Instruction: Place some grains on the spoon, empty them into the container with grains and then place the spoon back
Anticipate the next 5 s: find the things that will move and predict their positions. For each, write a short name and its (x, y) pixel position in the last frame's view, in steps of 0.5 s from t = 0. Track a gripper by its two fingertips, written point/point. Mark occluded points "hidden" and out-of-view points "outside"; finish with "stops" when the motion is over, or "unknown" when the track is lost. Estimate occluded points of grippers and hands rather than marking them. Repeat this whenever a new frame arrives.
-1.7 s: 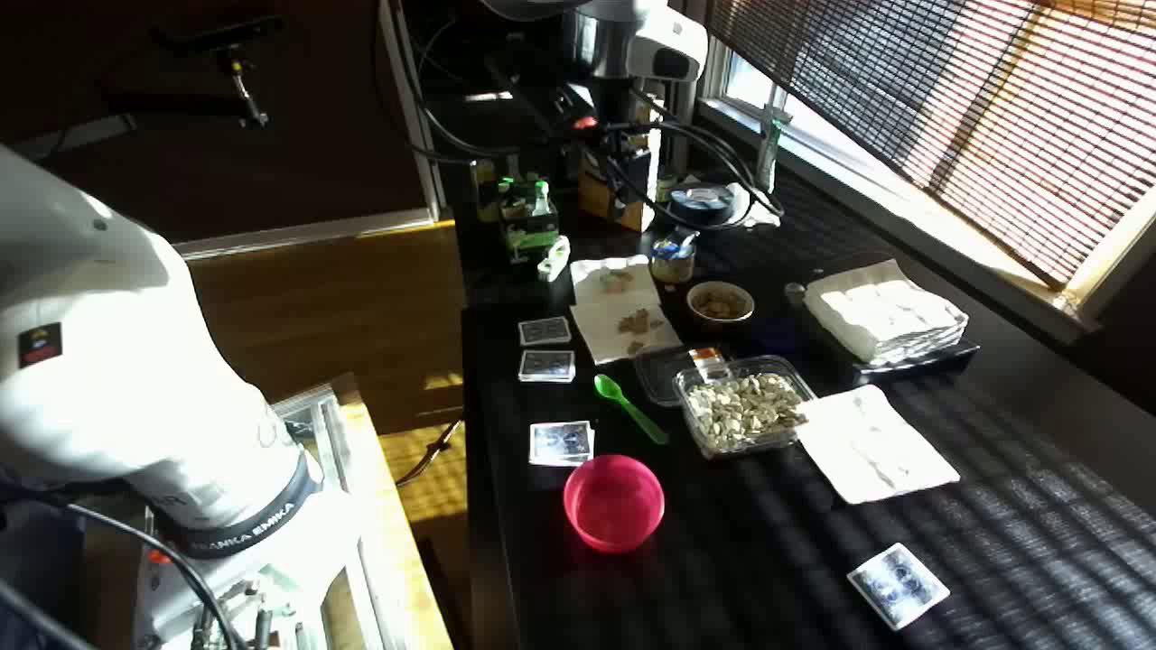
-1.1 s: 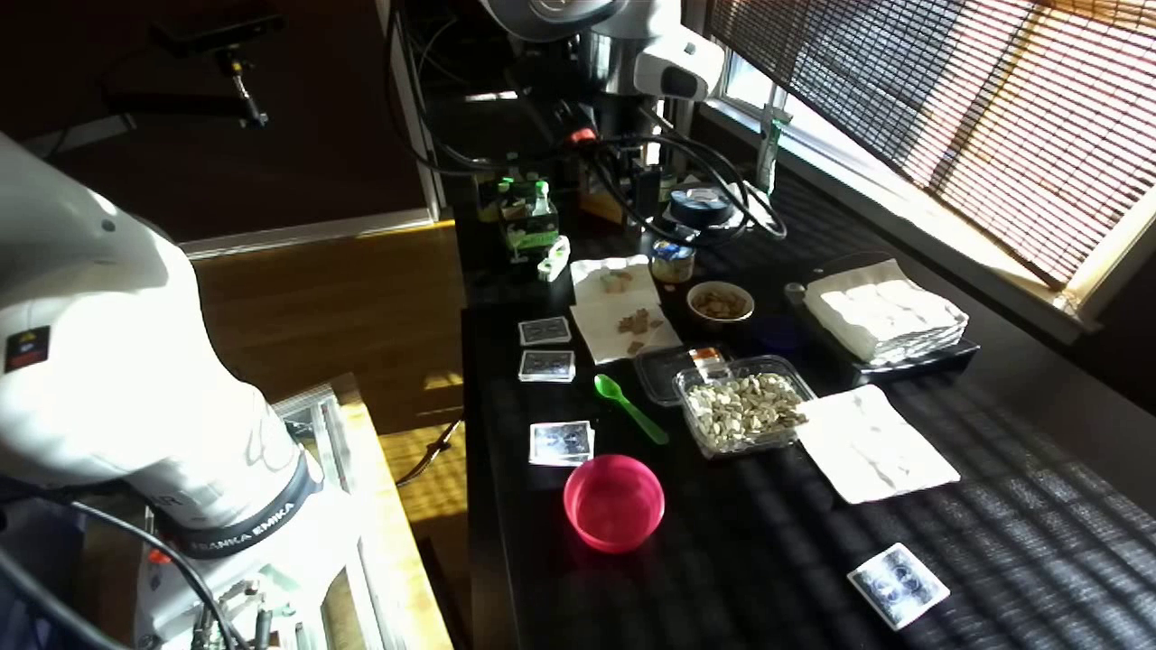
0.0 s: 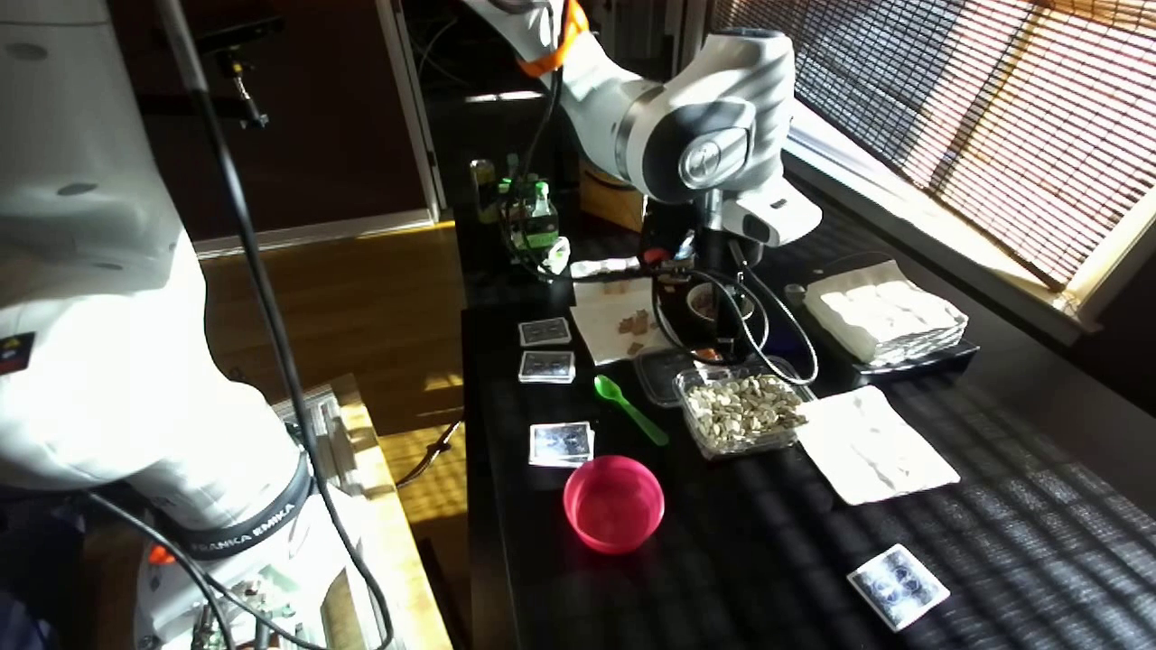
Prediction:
gripper: (725, 348)/(723, 308) (736, 391)/(741, 347) (728, 408)/(741, 365) (729, 418)/(746, 375) (725, 424)/(744, 381) (725, 424)/(742, 388) (725, 424)/(739, 393) (726, 422)/(737, 398) (730, 417)/(736, 404) stops

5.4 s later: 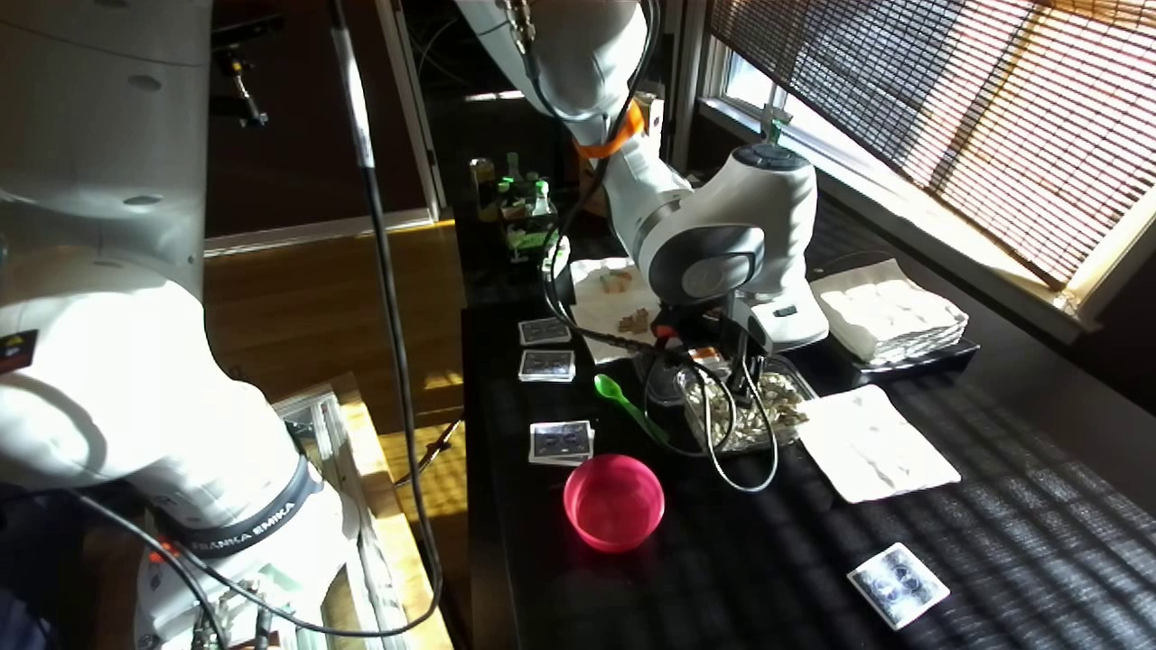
gripper: (747, 406)/(750, 398) (753, 397)/(757, 389) (746, 375)/(749, 367) (706, 321)/(707, 312) (639, 318)/(638, 309) (612, 334)/(609, 326) (599, 356)/(597, 347) (596, 361)/(594, 353) (589, 374)/(587, 366) (593, 381)/(591, 373) (628, 364)/(625, 356)

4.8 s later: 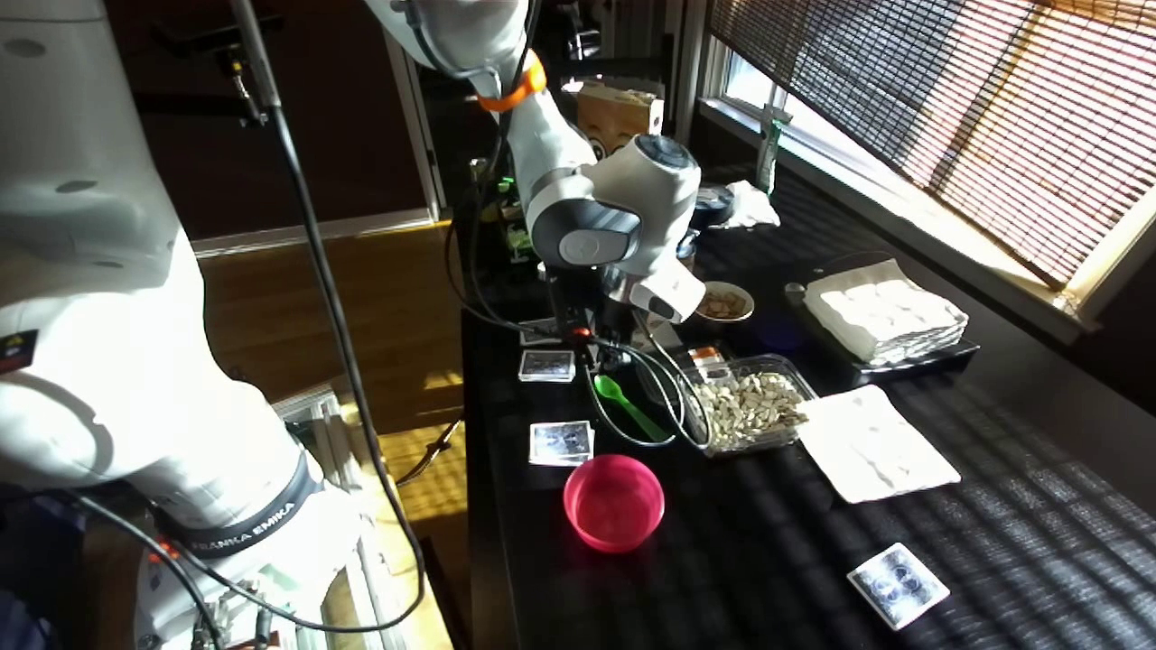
gripper: (607, 374)/(604, 366) (644, 358)/(641, 350) (611, 365)/(608, 357) (605, 383)/(603, 375) (612, 388)/(609, 380) stops

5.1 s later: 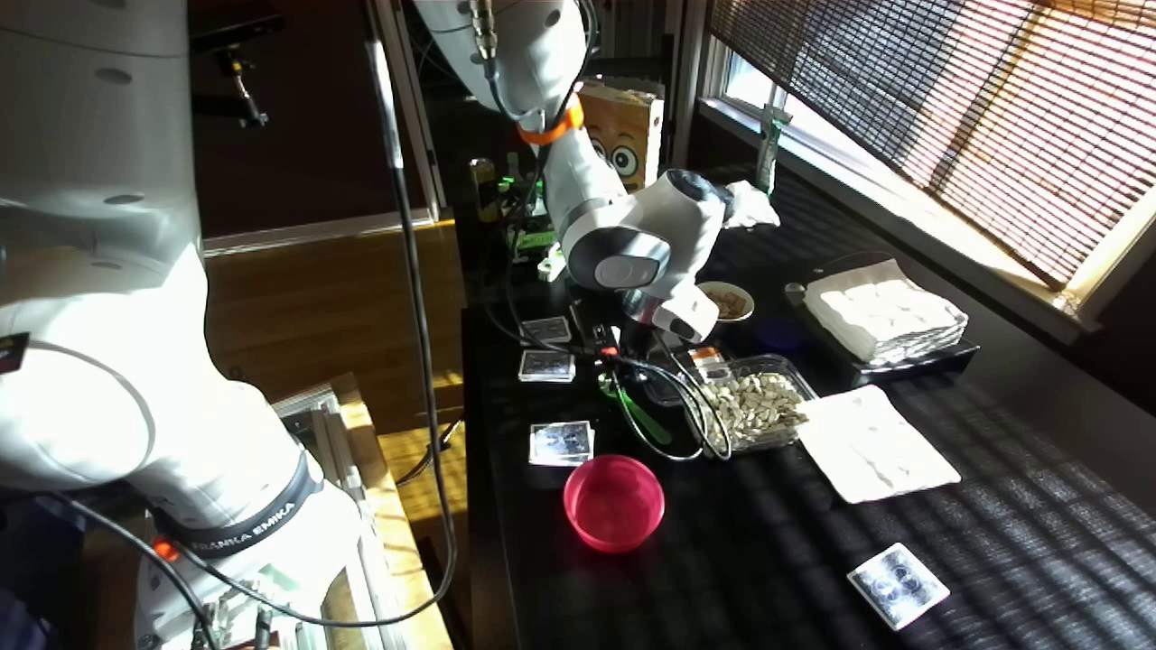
gripper: (617, 389)/(614, 382) (621, 397)/(612, 372) (628, 399)/(612, 357) (627, 389)/(611, 345) (622, 389)/(622, 345) (610, 404)/(621, 361) (616, 417)/(632, 374) (614, 424)/(632, 382) (621, 426)/(637, 389) (627, 428)/(643, 392) (629, 426)/(642, 399)

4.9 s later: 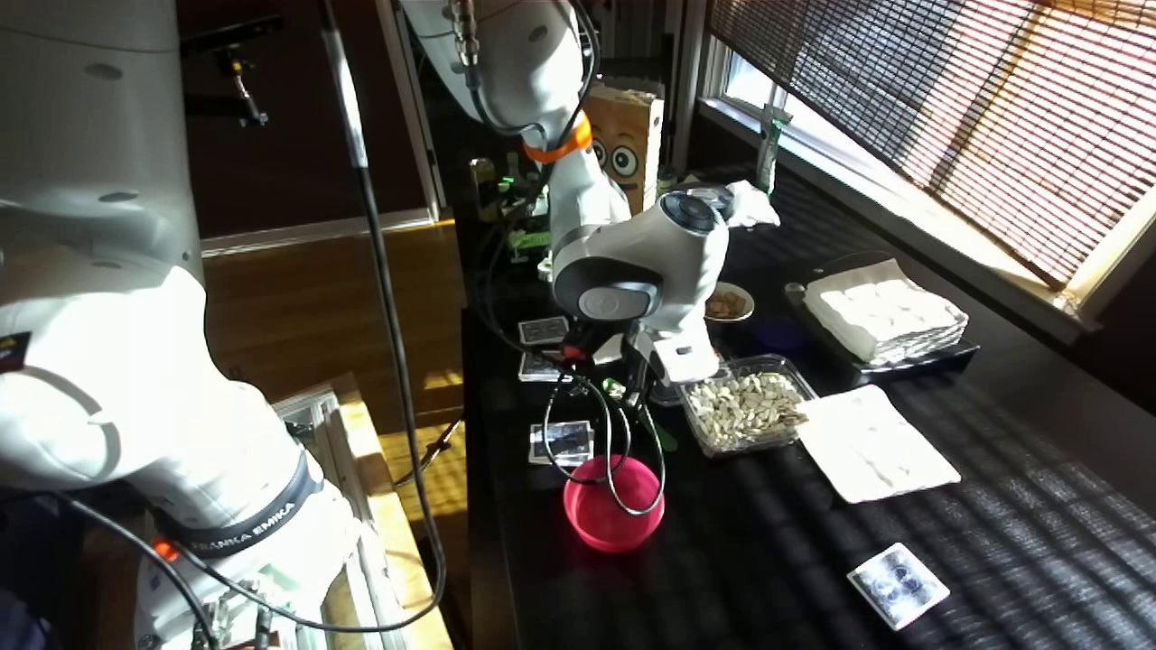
green plastic spoon: (638, 413) (638, 413) (638, 413) (637, 410) (634, 399) (626, 386) (612, 370) (628, 354) (668, 348) (669, 348) (713, 343)
gripper: (629, 426)/(642, 398) (633, 419)/(638, 408) (634, 418)/(638, 411) (635, 418)/(638, 410) (641, 409)/(644, 402) (620, 392)/(624, 385) (610, 377)/(614, 370) (625, 360)/(629, 352) (663, 354)/(667, 346) (663, 355)/(666, 347) (705, 348)/(709, 339)

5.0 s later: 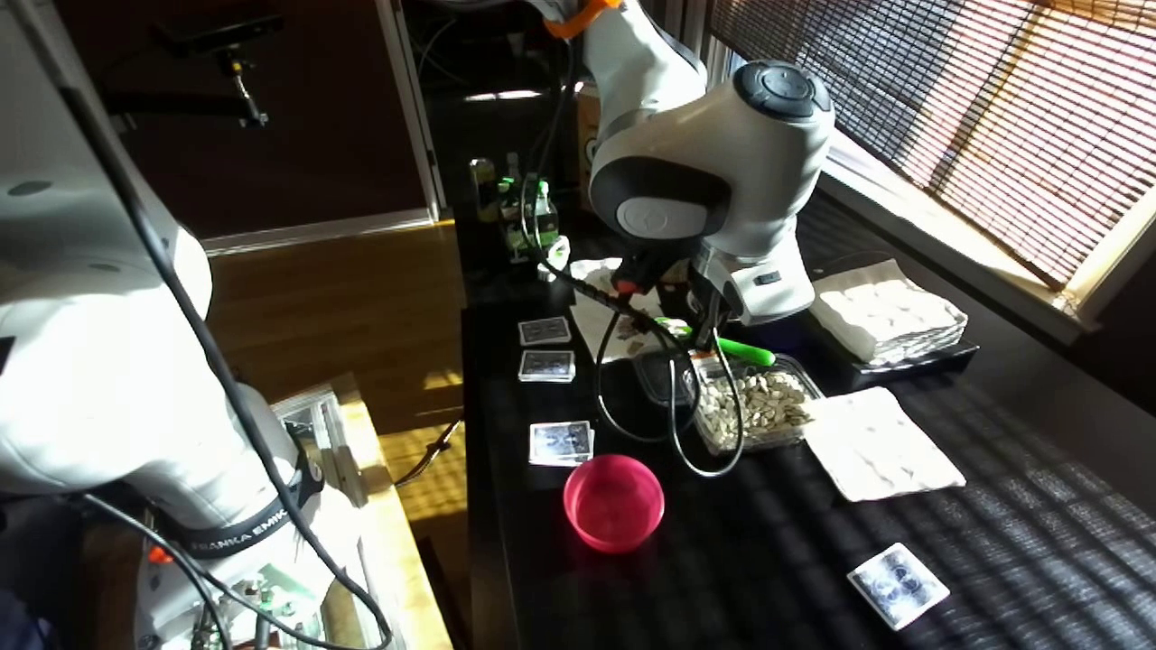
green plastic spoon: (713, 343) (765, 348) (803, 347) (833, 337) (844, 330) (842, 340) (839, 344) (836, 347) (799, 348) (752, 363) (707, 365)
gripper: (705, 348)/(709, 339) (757, 353)/(761, 344) (795, 353)/(799, 343) (821, 348)/(823, 337) (830, 334)/(831, 323) (835, 354)/(835, 343) (837, 347)/(837, 336) (829, 353)/(829, 342) (791, 352)/(794, 341) (742, 368)/(746, 358) (698, 372)/(703, 363)

